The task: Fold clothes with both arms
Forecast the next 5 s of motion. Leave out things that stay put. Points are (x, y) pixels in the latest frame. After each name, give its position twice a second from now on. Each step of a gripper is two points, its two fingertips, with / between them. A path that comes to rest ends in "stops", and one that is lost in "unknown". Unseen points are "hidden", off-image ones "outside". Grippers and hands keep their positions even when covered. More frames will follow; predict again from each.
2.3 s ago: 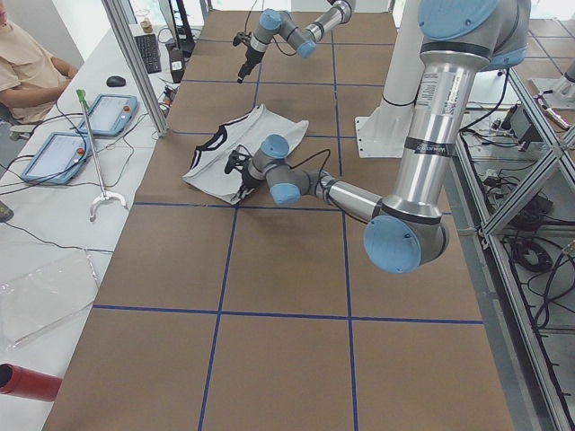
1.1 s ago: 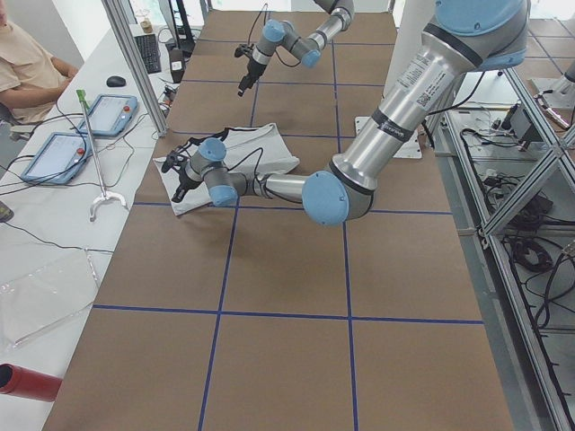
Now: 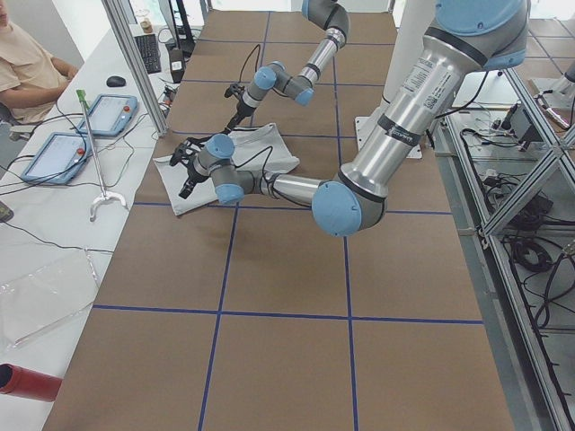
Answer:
light grey T-shirt with black trim: (226, 166) (226, 166) (227, 166) (239, 155) (252, 144) stops
robot's right gripper: (229, 133)/(237, 125) (232, 135)/(237, 129) (236, 133)/(237, 132) (250, 124)/(250, 124) (276, 114)/(276, 114) (279, 114)/(281, 110) (263, 117)/(268, 105) (245, 124)/(250, 109) (247, 126)/(251, 111) (248, 129)/(252, 113) (250, 130)/(254, 114)

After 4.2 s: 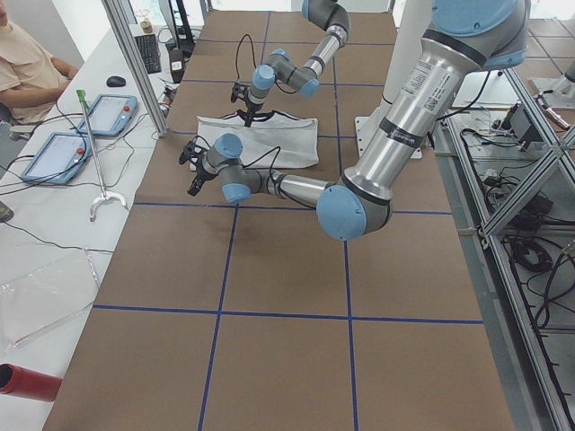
robot's right gripper: (247, 127)/(251, 112) (250, 130)/(253, 114) (251, 130)/(253, 114) (250, 123)/(250, 105) (253, 114)/(252, 96) (256, 107)/(255, 90) (258, 116)/(257, 99) (269, 125)/(268, 109) (281, 126)/(279, 109) (292, 124)/(289, 108) (295, 120)/(292, 104)

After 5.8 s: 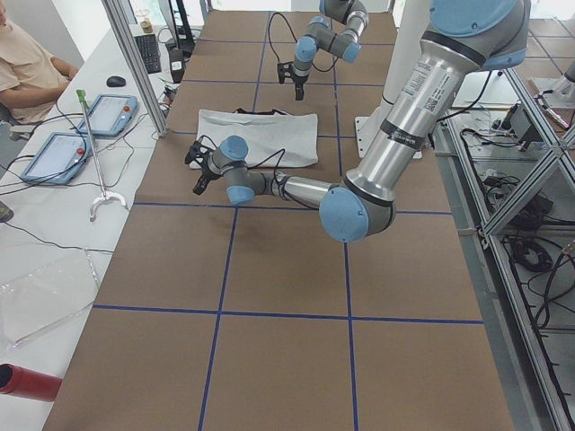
robot's left gripper: (196, 190)/(206, 171) (215, 183)/(222, 163) (262, 176)/(266, 153) (294, 171)/(294, 150) (306, 166)/(304, 149) (309, 166)/(307, 155) (311, 165)/(310, 156) (312, 158)/(312, 158) stops
robot's right gripper: (297, 100)/(295, 84) (292, 103)/(292, 91) (301, 104)/(306, 96) (302, 103)/(308, 98) (302, 103)/(308, 98) (302, 104)/(308, 99) (303, 106)/(309, 101) (303, 111)/(311, 107) (304, 119)/(314, 115) (304, 126)/(314, 122) (304, 127)/(311, 124)

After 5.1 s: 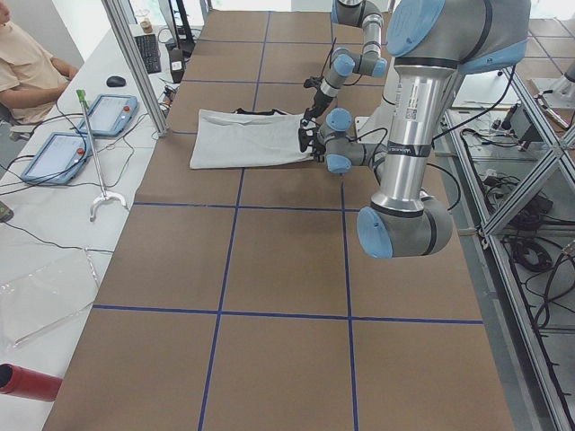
light grey T-shirt with black trim: (254, 139) (267, 136) (280, 133) (291, 131) (288, 133) (285, 136) (281, 136) stops
robot's left gripper: (312, 155)/(312, 154) (313, 151)/(313, 151) (323, 125)/(323, 124) (336, 106)/(336, 105) (309, 122)/(309, 121) (283, 134)/(283, 134) (267, 148)/(267, 148) (260, 151)/(261, 141) (258, 151)/(261, 133) stops
robot's right gripper: (304, 127)/(310, 124) (304, 123)/(305, 123) (314, 100)/(315, 100) (330, 78)/(331, 78) (300, 98)/(302, 97) (279, 105)/(281, 105) (268, 114)/(269, 113) (260, 112)/(267, 107) (274, 121)/(282, 113) (265, 123)/(272, 113) (242, 112)/(249, 98)

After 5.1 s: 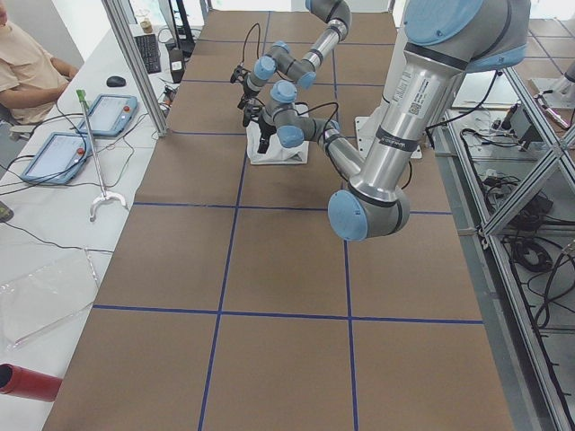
robot's left gripper: (259, 152)/(262, 134) (271, 153)/(273, 134) (295, 159)/(296, 140) (303, 156)/(303, 146) (305, 156)/(305, 155) (308, 154)/(308, 139) (308, 151)/(308, 131) (304, 153)/(303, 134) (303, 161)/(302, 142) (303, 158)/(302, 139) (291, 156)/(294, 136)
robot's right gripper: (240, 109)/(248, 95) (239, 100)/(246, 87) (242, 97)/(249, 84) (242, 97)/(249, 84) (243, 97)/(250, 84) (245, 96)/(251, 84) (245, 96)/(251, 84) (245, 96)/(252, 84) (246, 96)/(252, 84) (246, 97)/(252, 85) (249, 83)/(252, 71)

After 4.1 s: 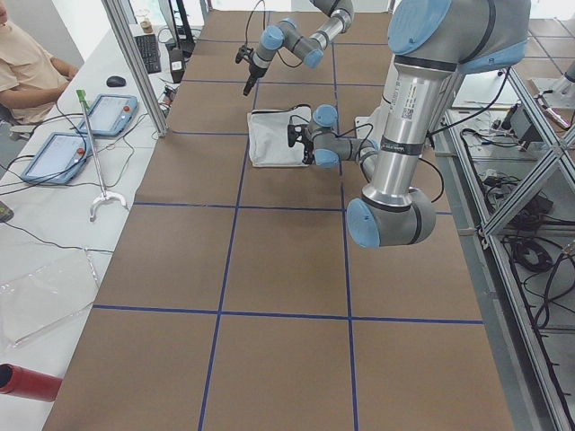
robot's left gripper: (303, 161)/(302, 142) (302, 157)/(302, 137) (288, 159)/(292, 139) (259, 201)/(273, 183) (246, 275)/(264, 251) (273, 322)/(284, 290) (280, 318)/(290, 286) (279, 314)/(289, 283) (278, 307)/(288, 276) stops
robot's right gripper: (246, 96)/(252, 84) (247, 97)/(252, 85) (250, 77)/(252, 66) (257, 40)/(254, 29) (276, 11)/(272, 2) (294, 10)/(291, 2) (296, 7)/(294, 1) stops

